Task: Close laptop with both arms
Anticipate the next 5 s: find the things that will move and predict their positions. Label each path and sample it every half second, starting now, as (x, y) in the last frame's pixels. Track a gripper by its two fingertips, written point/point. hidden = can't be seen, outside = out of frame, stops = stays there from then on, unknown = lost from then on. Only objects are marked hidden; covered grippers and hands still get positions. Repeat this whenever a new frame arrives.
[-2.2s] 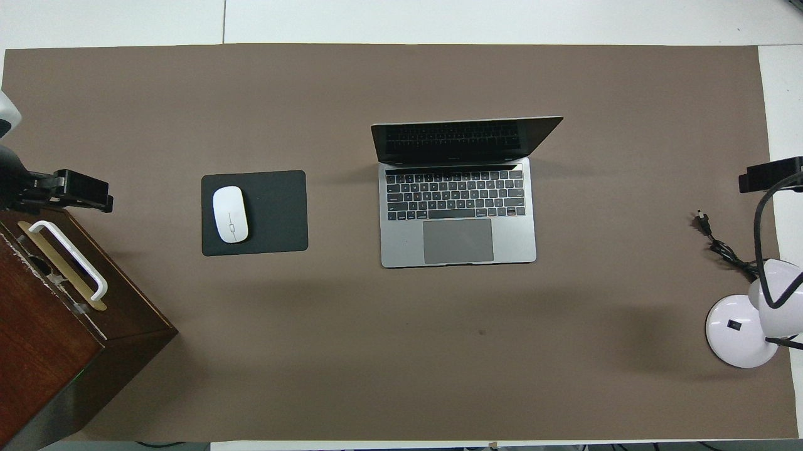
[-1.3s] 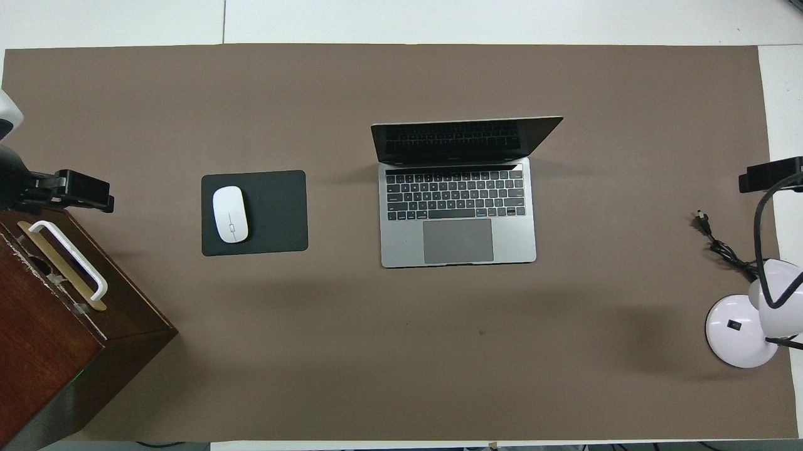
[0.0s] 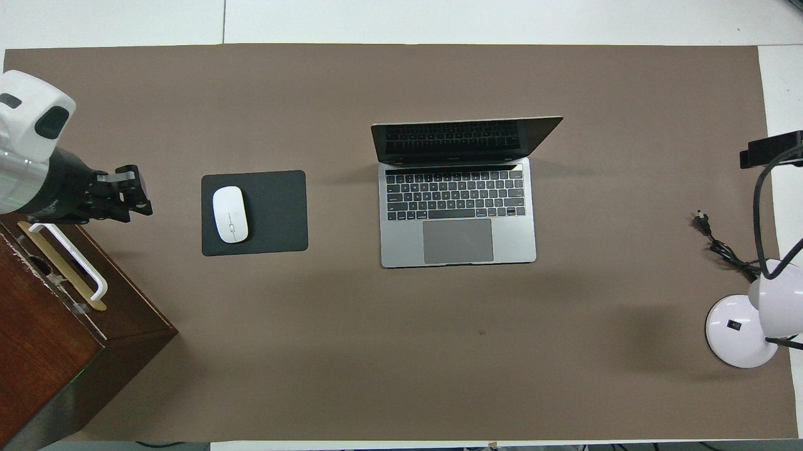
robot's left gripper: (150, 206)/(128, 213) (210, 214)/(210, 215) (261, 239)/(260, 239) (291, 247)/(291, 247) (320, 225)/(320, 225) (347, 229)/(347, 230) (367, 241)/(367, 242) (385, 251)/(386, 251) (392, 250)/(393, 250) stops
robot's right gripper: outside/(746, 156) outside/(732, 104) (756, 59)/(697, 62) (656, 50)/(648, 50) (601, 55)/(601, 55) (543, 67)/(543, 66) (511, 74)/(510, 74) (479, 76)/(478, 76) (465, 77)/(465, 77) (461, 86)/(460, 86) (452, 100)/(452, 100)

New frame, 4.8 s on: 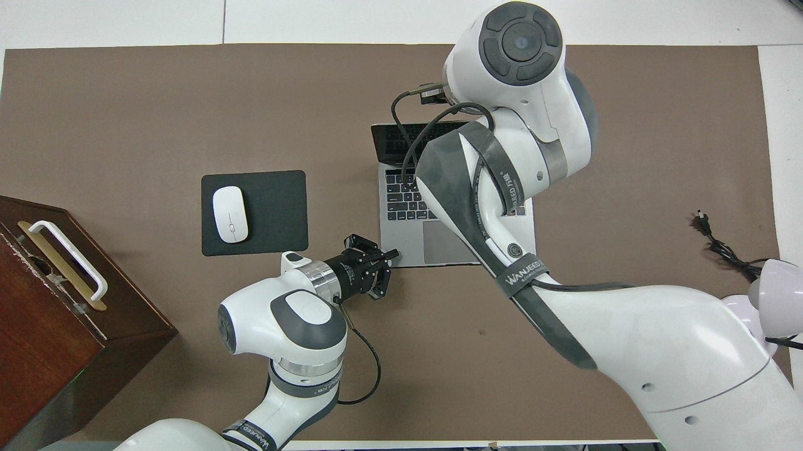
silver laptop: (460, 192) (460, 192) (460, 194) (460, 199) (460, 203) (460, 207) stops
robot's right gripper: (455, 95)/(454, 95) (449, 107)/(449, 107) (447, 121)/(446, 121) (457, 134)/(457, 134) (461, 154)/(461, 154) (468, 166)/(467, 166) (470, 180)/(470, 180) (472, 190)/(471, 190) (472, 194)/(471, 194) stops

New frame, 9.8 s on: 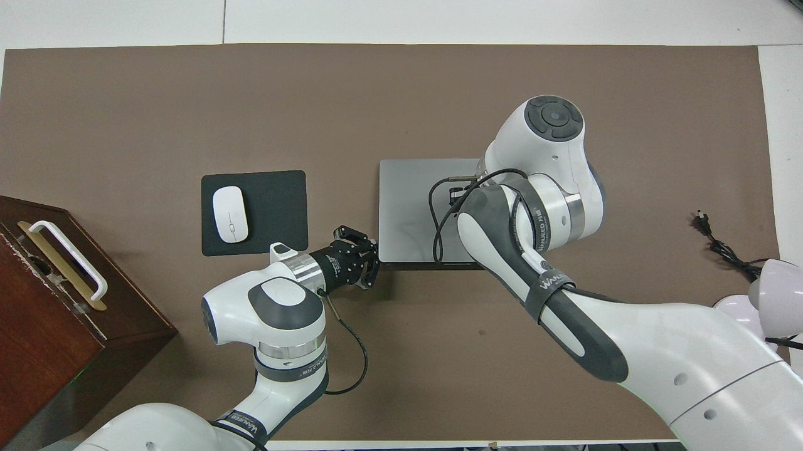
robot's left gripper: (384, 240)/(384, 240) (384, 240)/(384, 240) (384, 240)/(384, 240) (384, 240)/(384, 240) (374, 234)/(375, 234) (360, 223)/(360, 223) (349, 193)/(349, 194) (332, 156)/(332, 157) (282, 112)/(282, 113) (219, 81)/(219, 81) (185, 83)/(185, 84)
robot's right gripper: (473, 211)/(472, 211) (473, 211)/(472, 211) (473, 211)/(472, 211) (473, 209)/(473, 209) (475, 207)/(474, 207) (493, 201)/(493, 201) (530, 182)/(530, 182) (610, 155)/(610, 155) (678, 144)/(677, 144) (726, 148)/(703, 150) (800, 150)/(721, 154)

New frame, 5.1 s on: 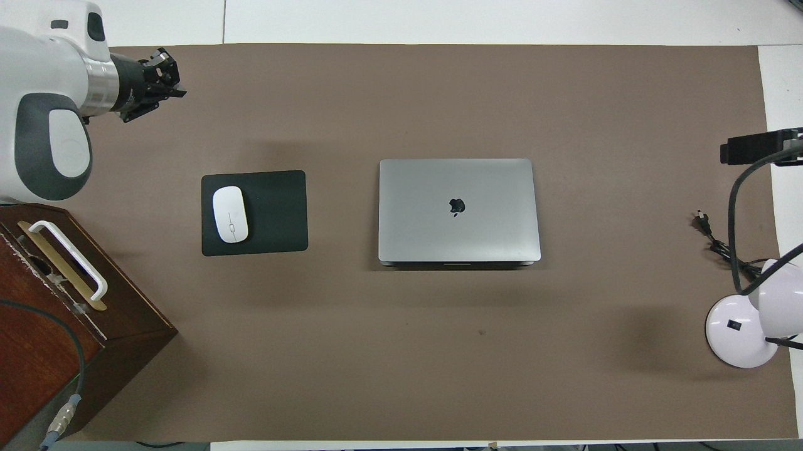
robot's left gripper: (177, 89)/(177, 89) (137, 157)/(136, 157) (105, 227)/(86, 234) (94, 236)/(48, 252) (108, 215)/(40, 237) (111, 195)/(43, 217) (109, 191)/(41, 208) (107, 197)/(38, 214) stops
robot's right gripper: outside/(728, 152) outside/(744, 154) outside/(746, 172) outside/(744, 187) outside/(745, 189) stops

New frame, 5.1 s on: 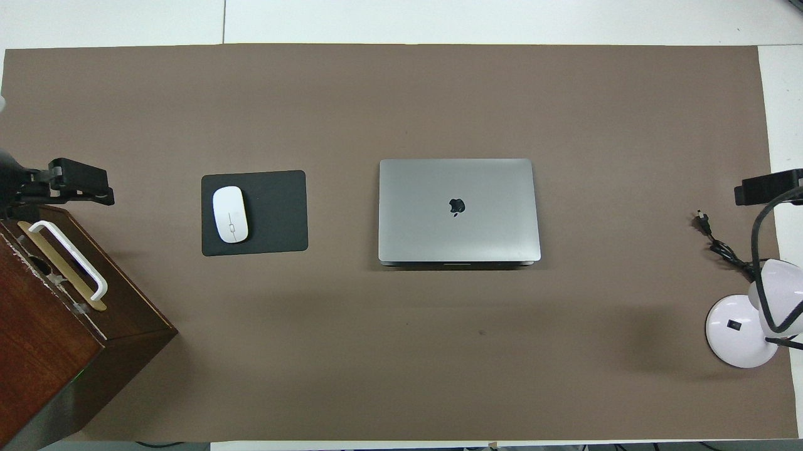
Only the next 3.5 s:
robot's right gripper: outside/(742, 195) outside/(741, 198) outside/(743, 204) outside/(742, 219) outside/(741, 238) outside/(730, 248) outside/(730, 254) outside/(730, 255)

